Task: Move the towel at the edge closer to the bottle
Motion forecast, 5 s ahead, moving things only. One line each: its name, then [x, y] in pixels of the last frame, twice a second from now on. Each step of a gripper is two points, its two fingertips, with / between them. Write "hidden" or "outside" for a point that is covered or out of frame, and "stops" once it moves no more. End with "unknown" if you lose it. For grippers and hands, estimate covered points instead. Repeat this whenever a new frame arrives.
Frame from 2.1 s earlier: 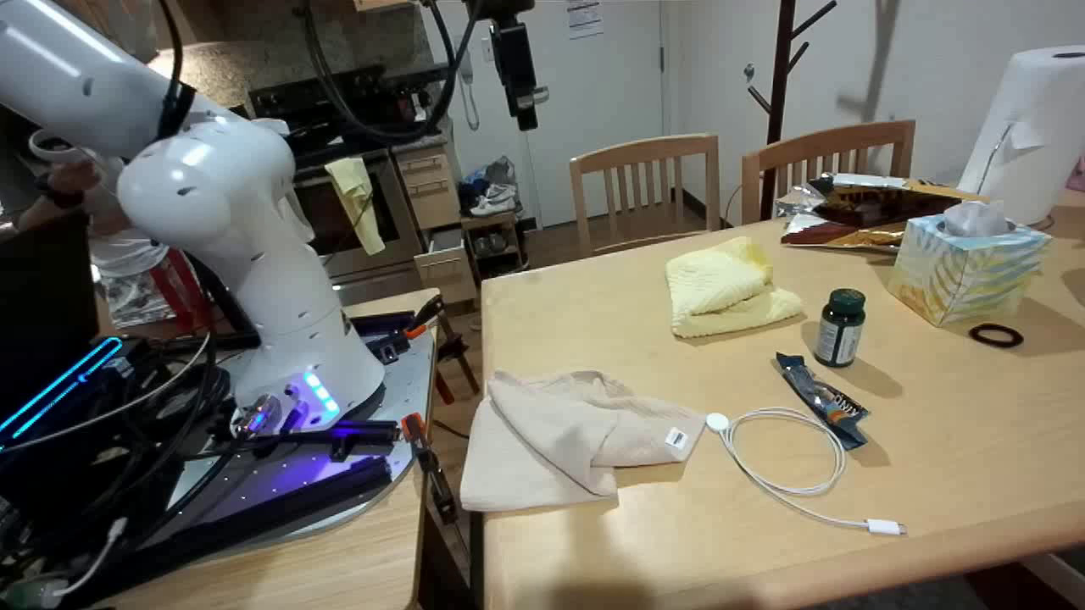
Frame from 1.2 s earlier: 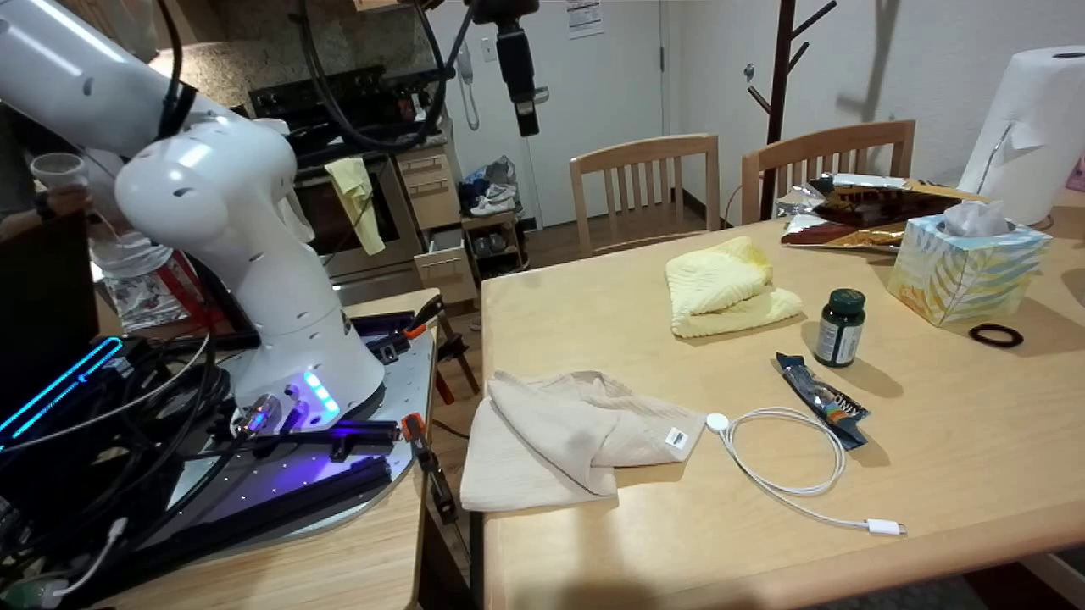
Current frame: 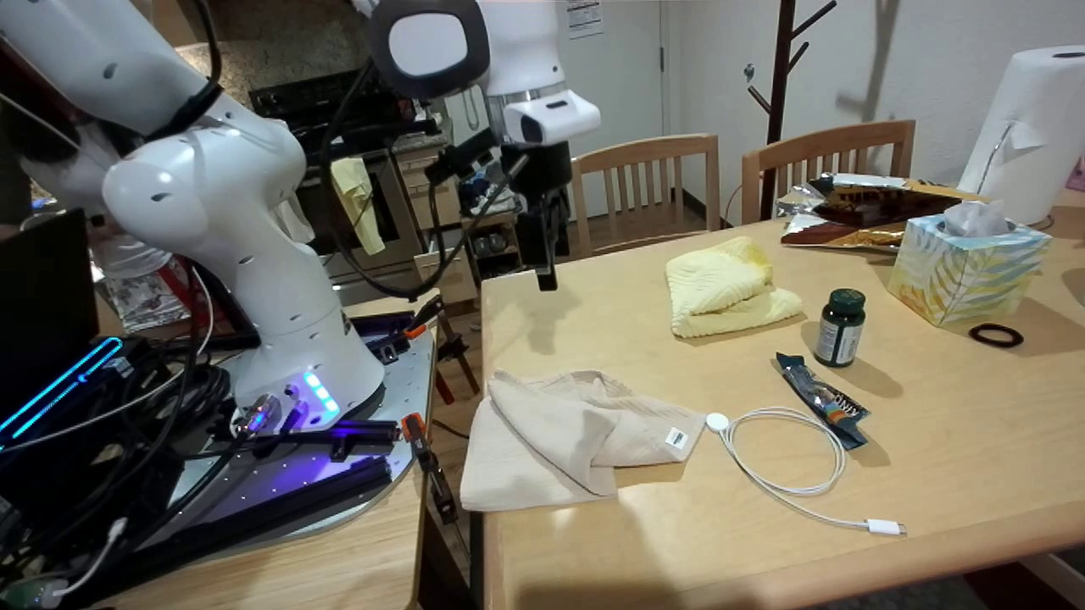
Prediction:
gripper: [549, 288]/[562, 258] [554, 291]/[568, 261] [563, 338]/[583, 301] [568, 363]/[596, 320] [550, 396]/[578, 354] [550, 414]/[574, 376] [559, 408]/[580, 370] [572, 407]/[591, 368] [594, 414]/[613, 374] [598, 429]/[625, 386] [595, 409]/[634, 369]

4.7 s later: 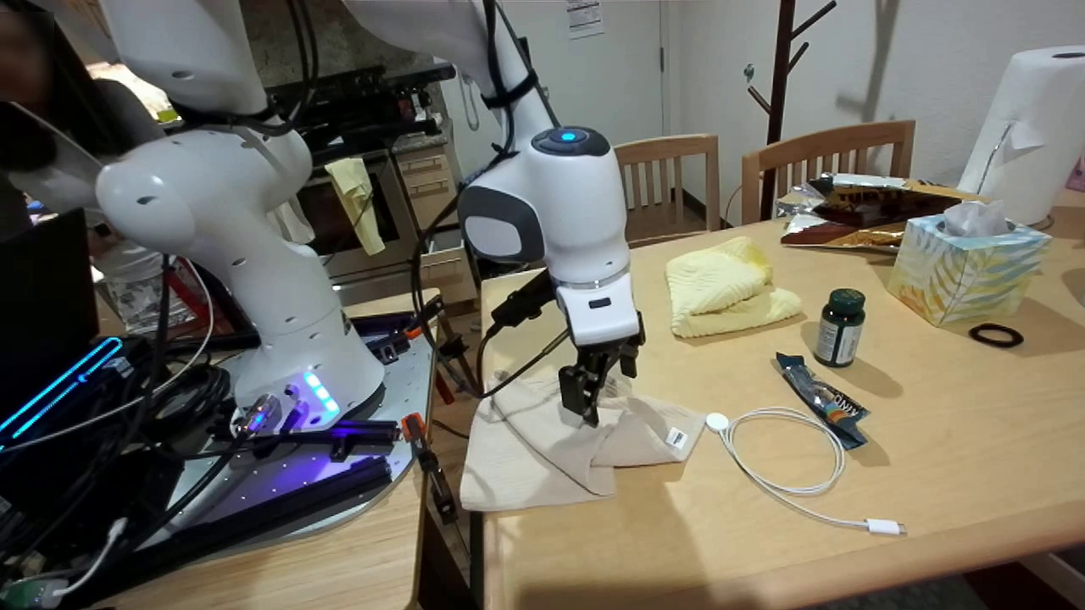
gripper: [592, 419]/[627, 378] [591, 420]/[630, 379] [589, 431]/[626, 390] [604, 422]/[625, 398] [613, 413]/[617, 409] [602, 423]/[620, 402] [598, 430]/[625, 399] [610, 423]/[619, 413] [614, 419]/[615, 418] [604, 427]/[621, 407] [603, 436]/[634, 398]

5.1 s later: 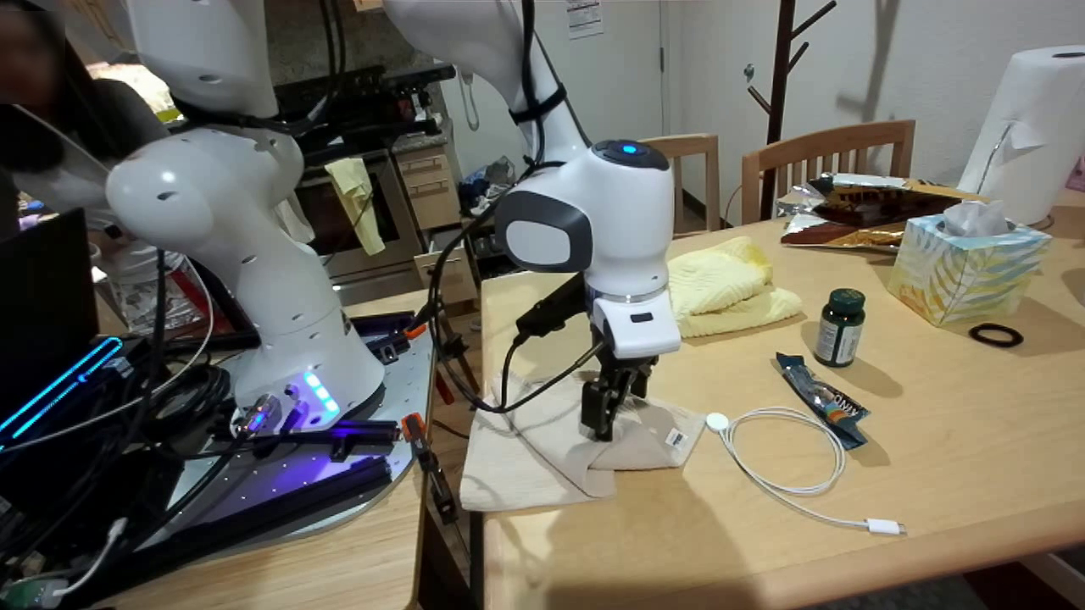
beige towel: [566, 441] [566, 440] [566, 439] [551, 442] [538, 444] [540, 429] [551, 417] [584, 410] [616, 403] [652, 413] [659, 415]
gripper: [604, 437]/[636, 397] [612, 434]/[631, 410] [620, 425]/[623, 422] [605, 429]/[606, 428] [559, 415]/[560, 414] [564, 377]/[565, 376] [585, 347]/[586, 346] [641, 306]/[641, 305] [682, 261]/[682, 260] [691, 246]/[690, 235] [690, 250]/[687, 221]

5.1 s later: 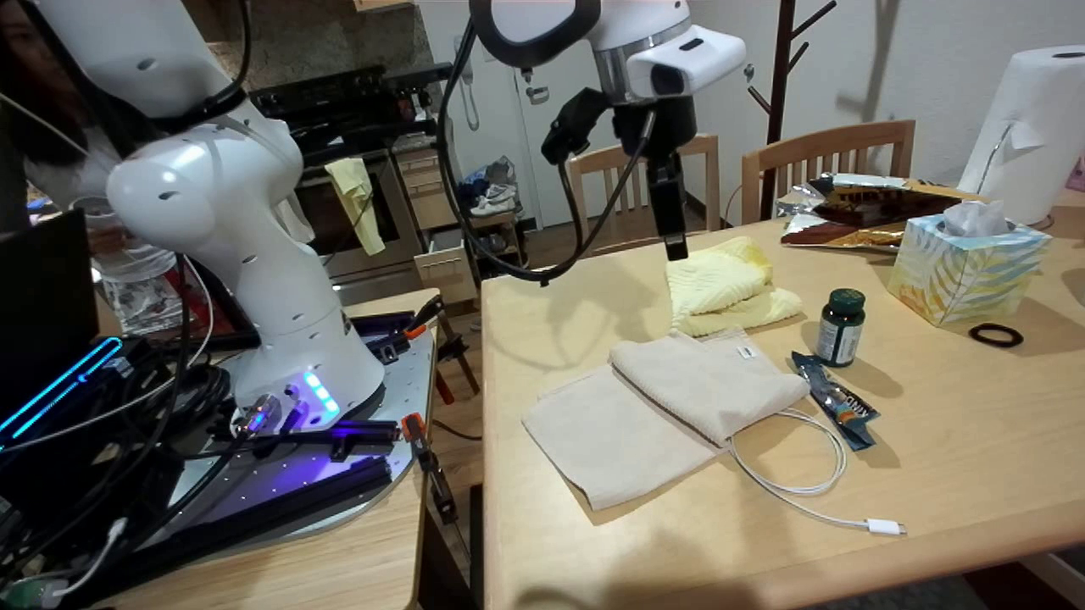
gripper: [679, 257]/[677, 223] [651, 273]/[651, 237] [653, 278]/[654, 241] [667, 289]/[670, 250] [699, 280]/[688, 250] [717, 257]/[699, 232] [711, 263]/[686, 233] [722, 276]/[692, 243] [717, 309]/[690, 272] [712, 325]/[701, 283] [709, 341]/[714, 297]

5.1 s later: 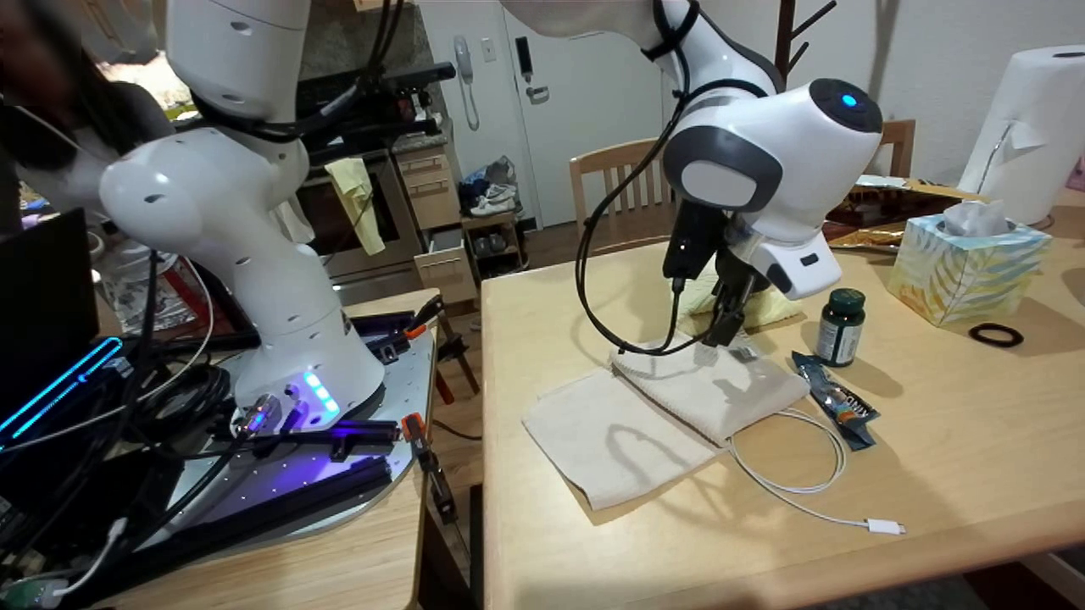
dark KIND snack bar wrapper: [836, 402] [836, 402] [836, 402] [836, 402] [836, 402] [836, 402] [836, 402] [836, 402] [861, 398] stops
gripper: [707, 343]/[716, 298] [716, 361]/[741, 322] [709, 362]/[741, 329] [706, 369]/[739, 338] [710, 370]/[743, 342] [715, 364]/[747, 336] [707, 367]/[739, 340] [712, 374]/[743, 347] stops

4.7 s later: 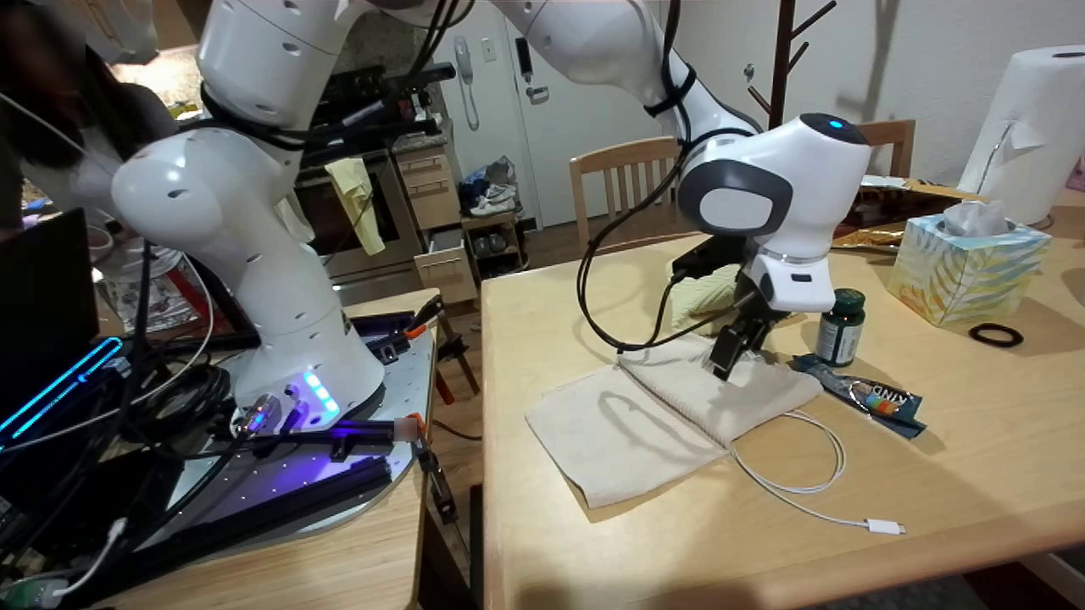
gripper: [721, 376]/[751, 350] [720, 376]/[751, 349] [721, 373]/[751, 346] [722, 374]/[745, 353] [716, 378]/[747, 351] [714, 379]/[746, 352] [711, 377]/[744, 349] [712, 366]/[745, 338] [707, 367]/[739, 339] [709, 368]/[726, 353] [715, 363]/[716, 362]

